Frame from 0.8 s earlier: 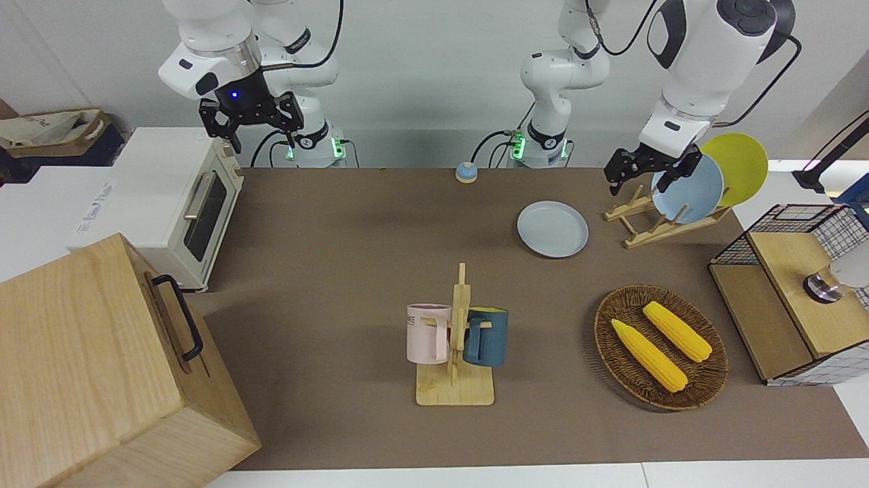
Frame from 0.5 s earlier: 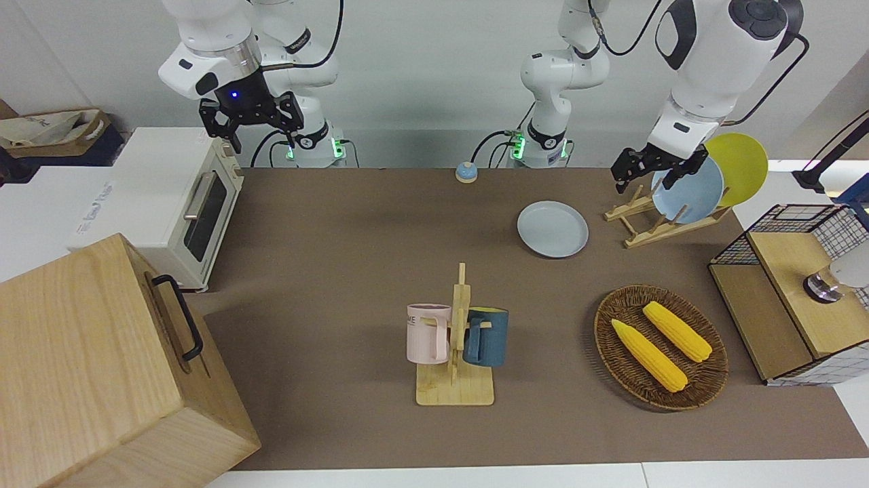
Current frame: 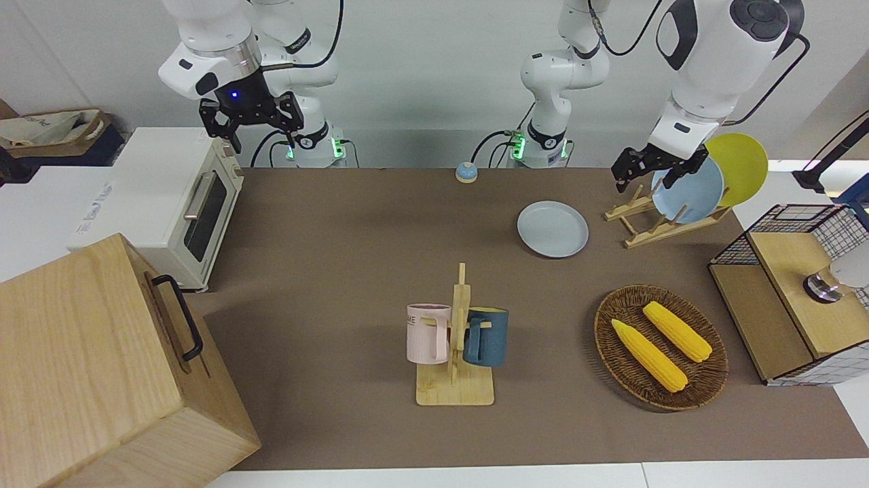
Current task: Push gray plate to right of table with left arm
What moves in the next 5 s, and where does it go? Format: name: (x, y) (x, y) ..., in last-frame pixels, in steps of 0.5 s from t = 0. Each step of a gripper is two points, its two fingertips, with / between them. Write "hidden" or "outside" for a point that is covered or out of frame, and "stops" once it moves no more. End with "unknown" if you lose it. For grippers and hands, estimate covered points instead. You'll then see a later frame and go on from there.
gray plate: (553, 229) (553, 229) (553, 229) (553, 229) (553, 229) (555, 230) (559, 232) (522, 239) (480, 246) (439, 253) (423, 253)
right gripper: (619, 191)/(665, 188) (609, 191)/(653, 186) (600, 203)/(639, 197) (591, 212)/(627, 207) (581, 225)/(614, 221) (582, 229)/(603, 226) (586, 229)/(592, 228) (550, 234)/(554, 233) (507, 240)/(511, 239) (466, 245)/(470, 244) (446, 246)/(459, 241)

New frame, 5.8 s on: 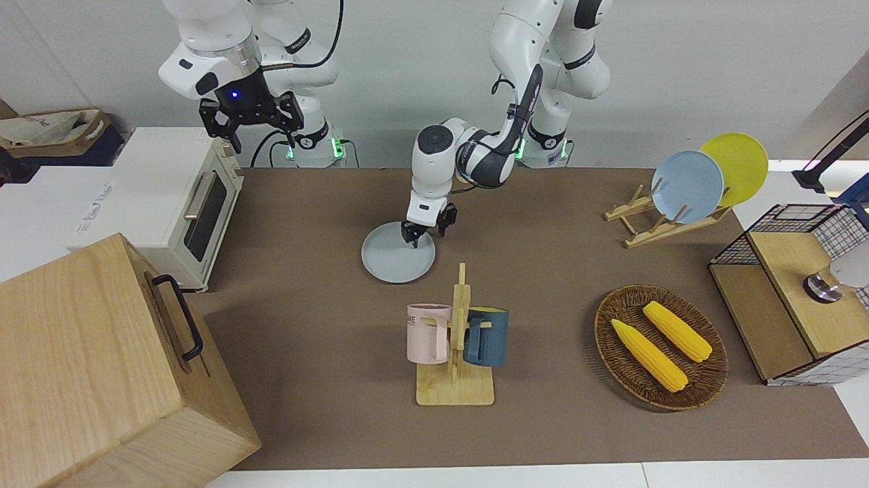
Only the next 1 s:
right gripper: (414, 247)/(441, 236) (423, 245)/(457, 232) (519, 221)/(558, 213)

